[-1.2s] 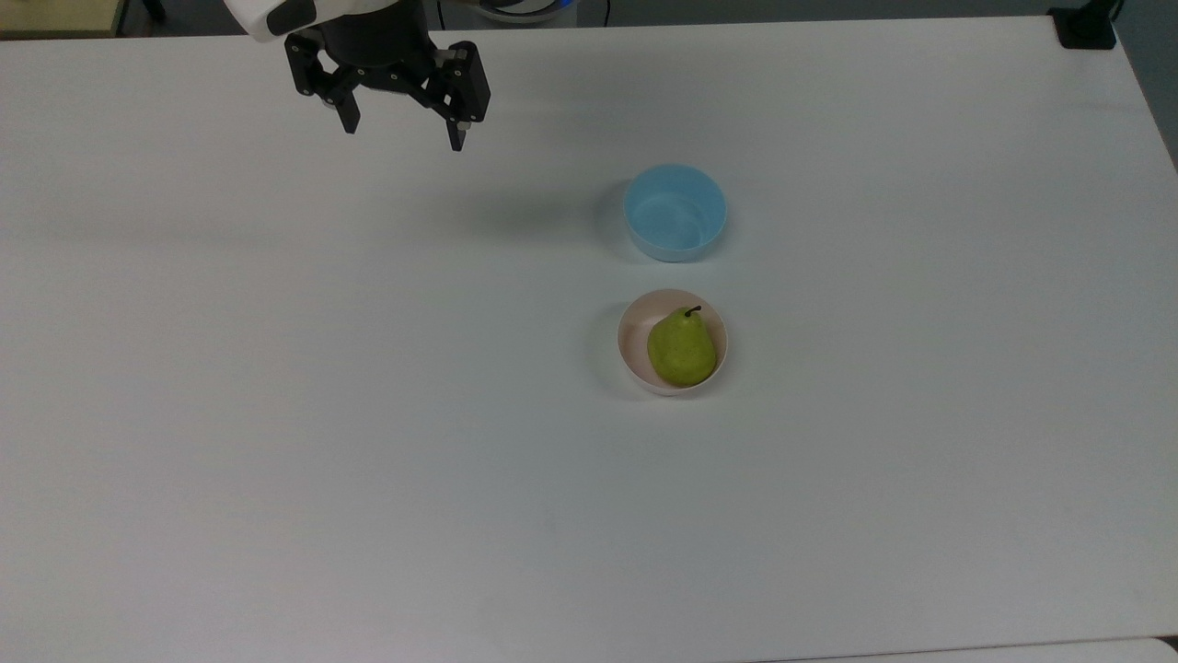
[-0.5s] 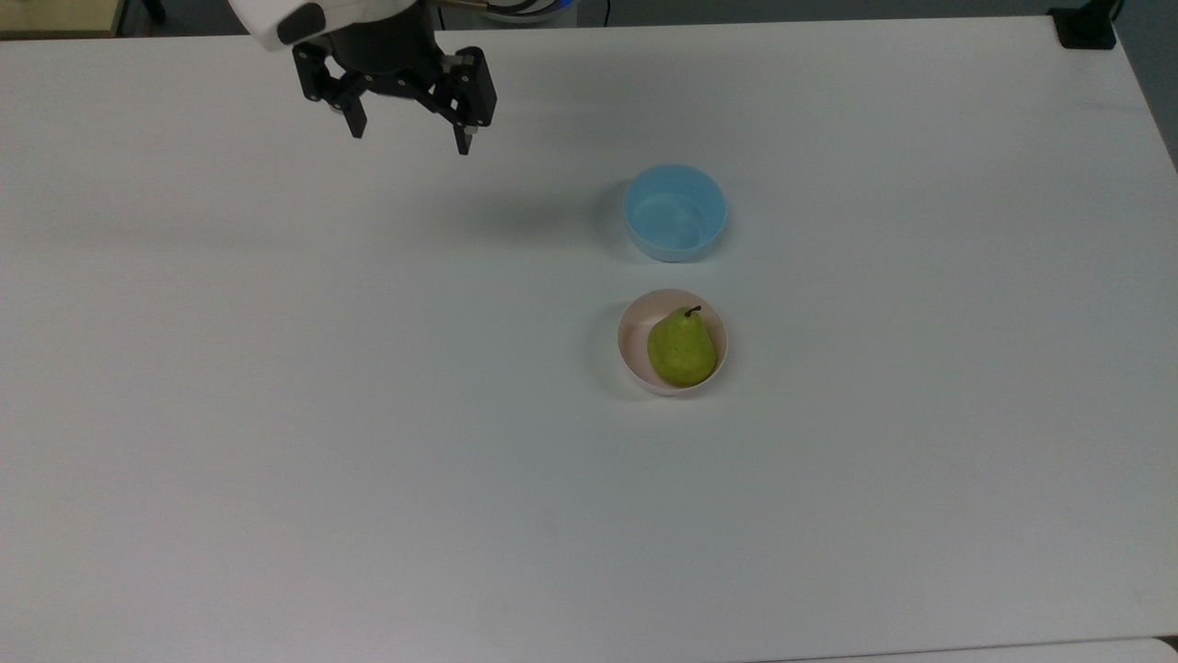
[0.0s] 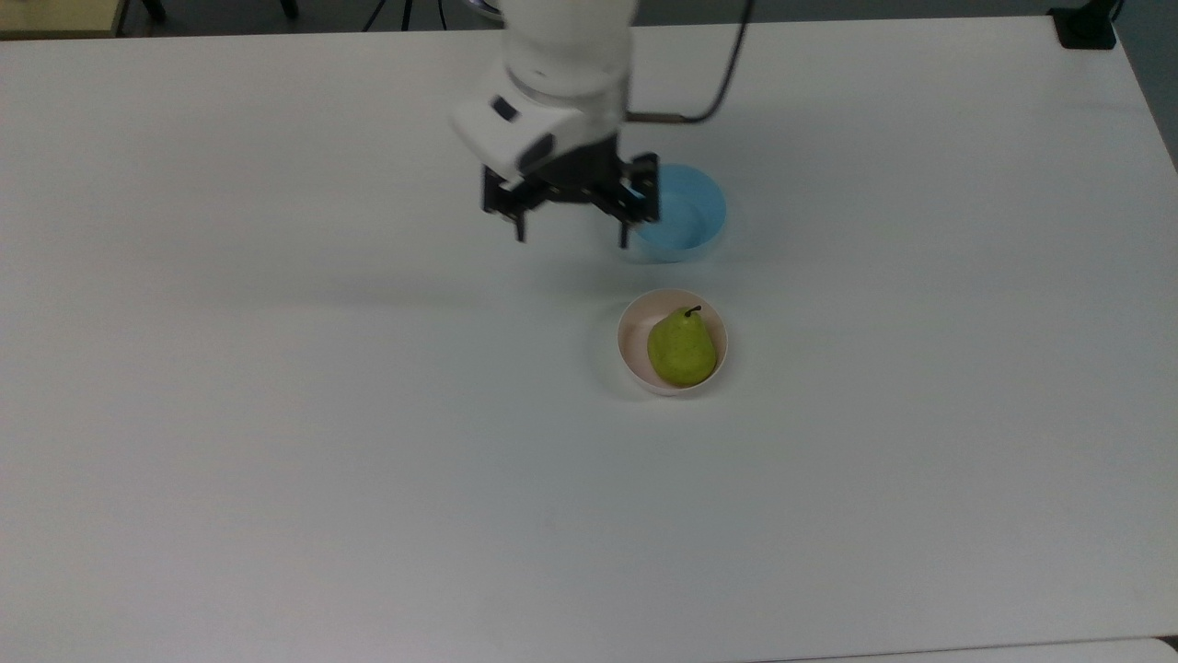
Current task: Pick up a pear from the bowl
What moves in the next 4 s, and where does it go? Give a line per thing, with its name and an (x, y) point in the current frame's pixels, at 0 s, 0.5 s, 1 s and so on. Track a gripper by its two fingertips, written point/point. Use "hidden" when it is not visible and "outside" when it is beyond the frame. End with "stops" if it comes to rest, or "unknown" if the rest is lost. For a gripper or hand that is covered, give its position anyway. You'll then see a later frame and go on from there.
green pear: (683, 348) (681, 350) (676, 353) (670, 354) (663, 355) (668, 354) (600, 299) (434, 307) (449, 343)
gripper: (524, 234)/(617, 240) (613, 305)/(699, 307) (630, 330)/(712, 331) (633, 337)/(692, 337) (636, 340)/(688, 340) (641, 339)/(692, 339) (573, 279)/(632, 283) (405, 287)/(460, 295) (422, 323)/(474, 329)

